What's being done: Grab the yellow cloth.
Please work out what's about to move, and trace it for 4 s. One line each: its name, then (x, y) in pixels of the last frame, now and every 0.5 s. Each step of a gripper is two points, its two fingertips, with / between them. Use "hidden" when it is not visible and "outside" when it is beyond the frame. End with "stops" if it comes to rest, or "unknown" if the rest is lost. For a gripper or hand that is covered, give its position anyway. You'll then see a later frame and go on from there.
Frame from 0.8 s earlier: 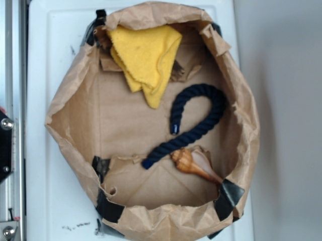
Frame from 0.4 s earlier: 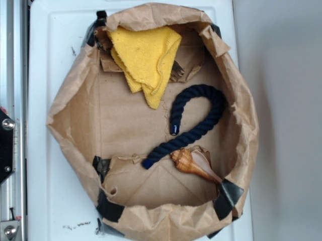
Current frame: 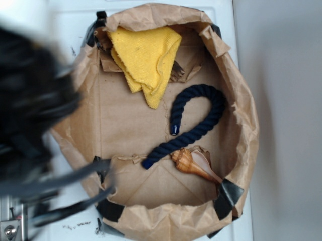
yellow cloth: (145, 60) (145, 60) (145, 60) (145, 60) (145, 60) (146, 61) (153, 67) (162, 74) (170, 81)
black robot gripper: (33, 163)/(13, 100) (125, 140)/(93, 86) (138, 136)/(101, 87) (162, 112)/(119, 80) (163, 98)/(122, 72) (159, 85)/(135, 69) (161, 86)/(144, 72) (163, 90)/(150, 76) (165, 94)/(157, 79)

